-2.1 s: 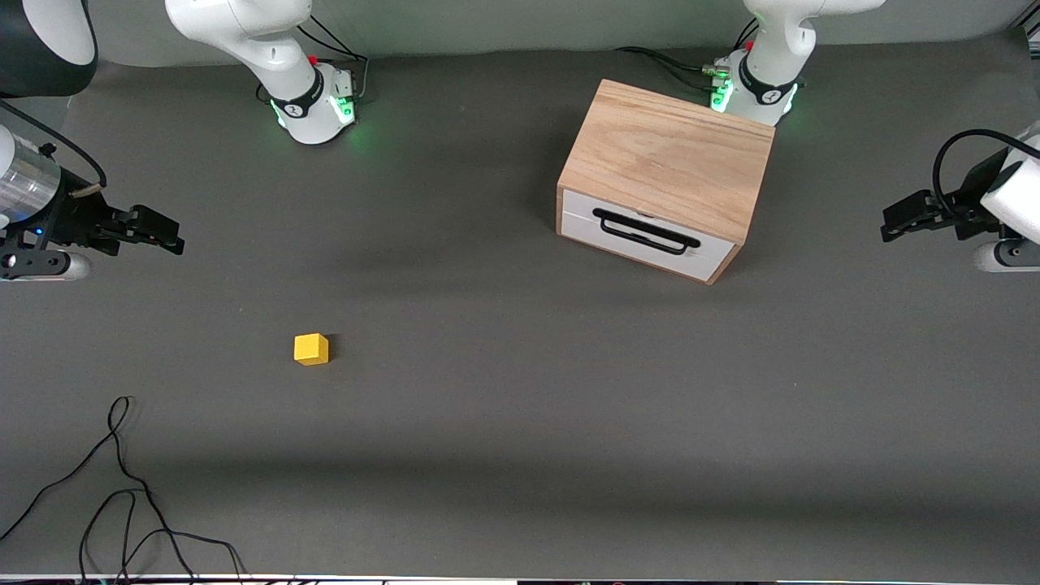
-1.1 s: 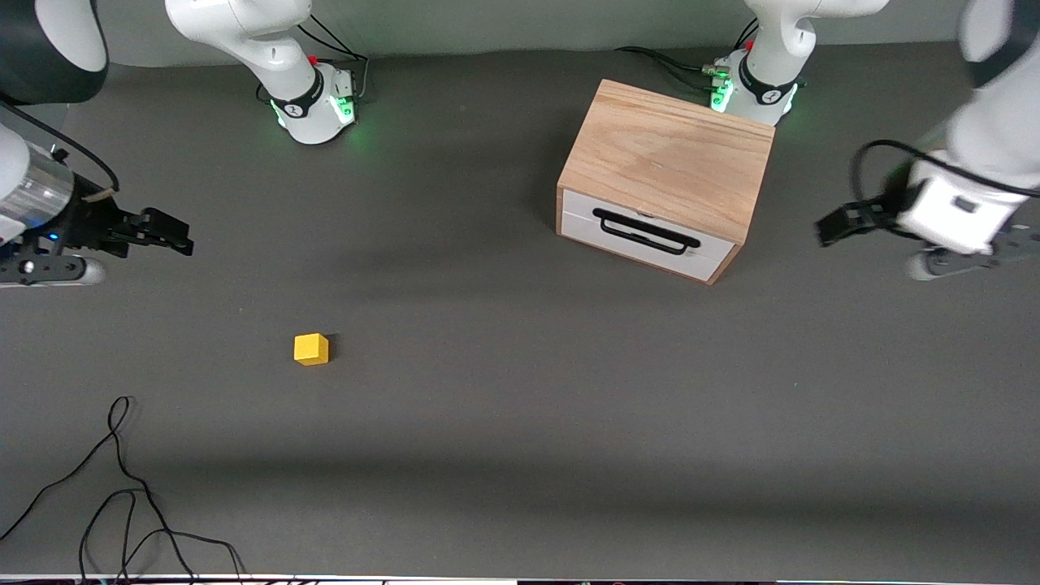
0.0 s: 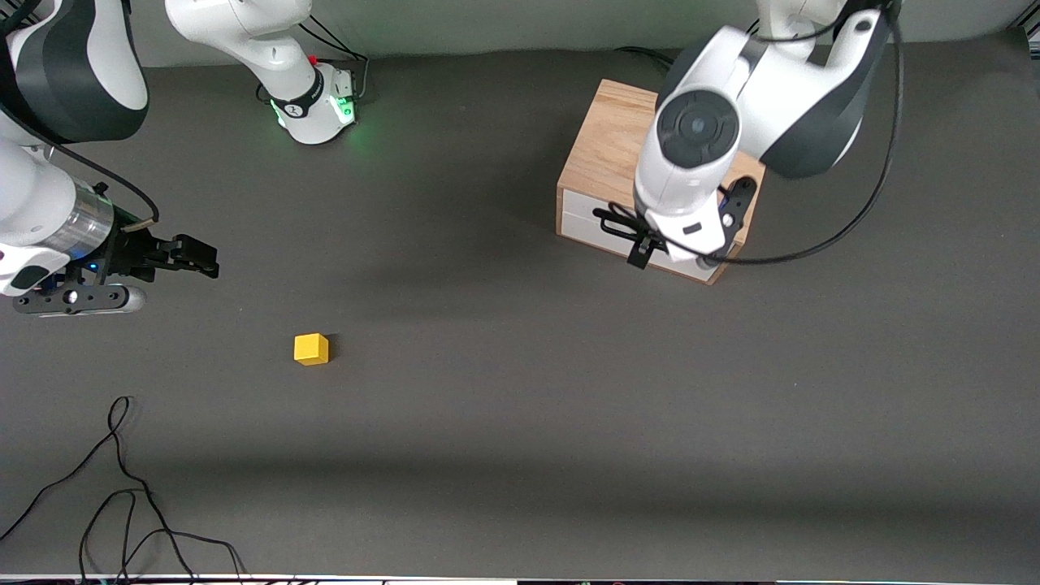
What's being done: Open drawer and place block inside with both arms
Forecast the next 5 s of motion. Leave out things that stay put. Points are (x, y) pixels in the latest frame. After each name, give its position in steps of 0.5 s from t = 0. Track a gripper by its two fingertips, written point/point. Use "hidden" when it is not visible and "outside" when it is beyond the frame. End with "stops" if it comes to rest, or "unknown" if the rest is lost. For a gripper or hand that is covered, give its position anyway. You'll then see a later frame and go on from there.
white-fronted wooden drawer: (661, 195) (661, 195) (661, 195) (661, 196) (656, 207) (648, 225) (638, 246) (628, 268) stops
robot's left gripper: (641, 252)/(665, 202) (635, 278)/(653, 234) (633, 280)/(650, 237) (629, 283)/(646, 241) (622, 300)/(639, 257) (615, 315)/(633, 272) (608, 333)/(625, 290) (593, 369)/(610, 326) (590, 392)/(607, 347) (695, 361)/(726, 313) (809, 287)/(863, 253)
robot's right gripper: (156, 275)/(214, 272) (162, 277)/(222, 272) (161, 279)/(221, 274) (172, 278)/(228, 273) (176, 284)/(232, 279) (176, 285)/(231, 281) (175, 285)/(231, 281) (176, 285)/(232, 281) (176, 287)/(232, 283) stops

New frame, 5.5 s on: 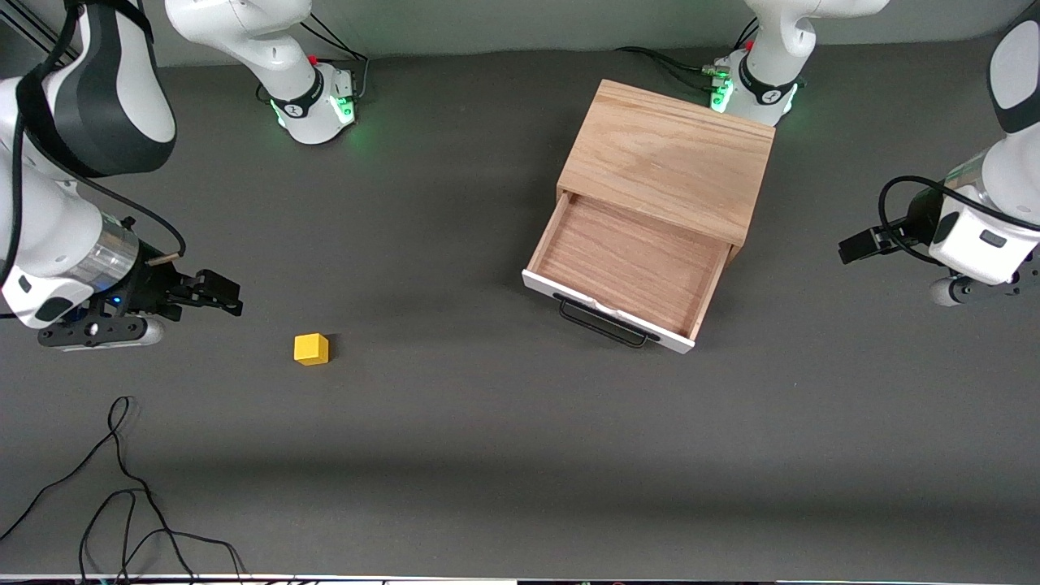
yellow block: (310, 348) (310, 348) (310, 348) (310, 348) (310, 349) (313, 352) (340, 343) (446, 302) (563, 261) (594, 260) (596, 257)
robot's left gripper: (845, 257)/(907, 241) (864, 252)/(930, 250) (874, 260)/(941, 259) (881, 262)/(949, 262) (877, 262)/(945, 262) (880, 254)/(949, 255) (878, 249)/(947, 251) (873, 248)/(941, 251) stops
robot's right gripper: (182, 315)/(238, 311) (206, 342)/(259, 339) (254, 362)/(300, 360) (284, 349)/(326, 347) (297, 348)/(327, 347) (302, 353)/(327, 351) (324, 340)/(352, 344) (428, 294)/(458, 302) (556, 256)/(585, 262) (580, 258)/(607, 265) (583, 253)/(608, 262)

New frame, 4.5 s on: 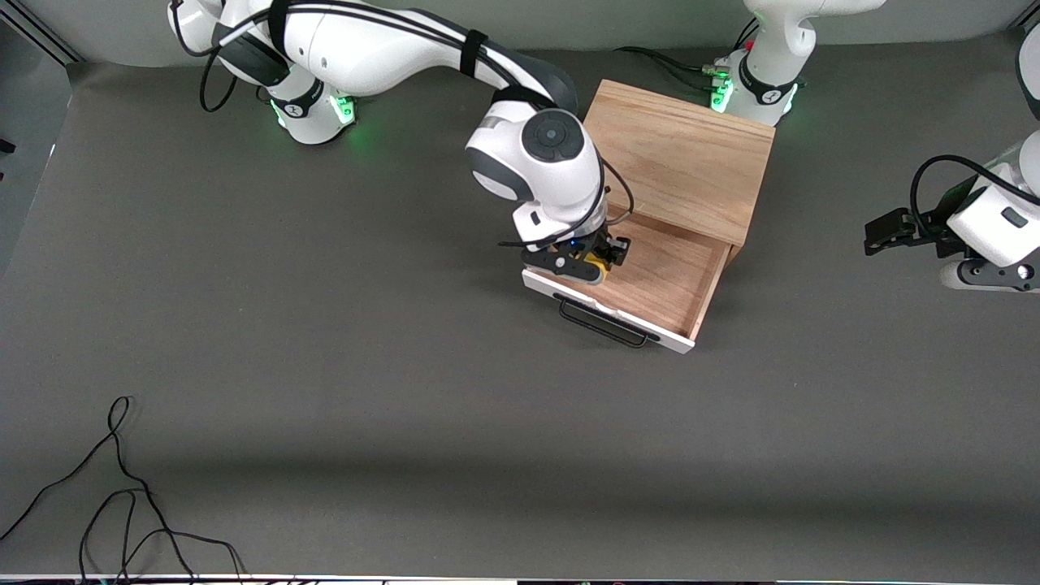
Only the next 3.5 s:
robot's right gripper: (580, 258)/(607, 265) (583, 253)/(608, 262) (579, 251)/(614, 265) (553, 257)/(598, 278) (425, 285)/(477, 306) (263, 305)/(315, 323) (130, 276)/(181, 292) (131, 276)/(184, 286)

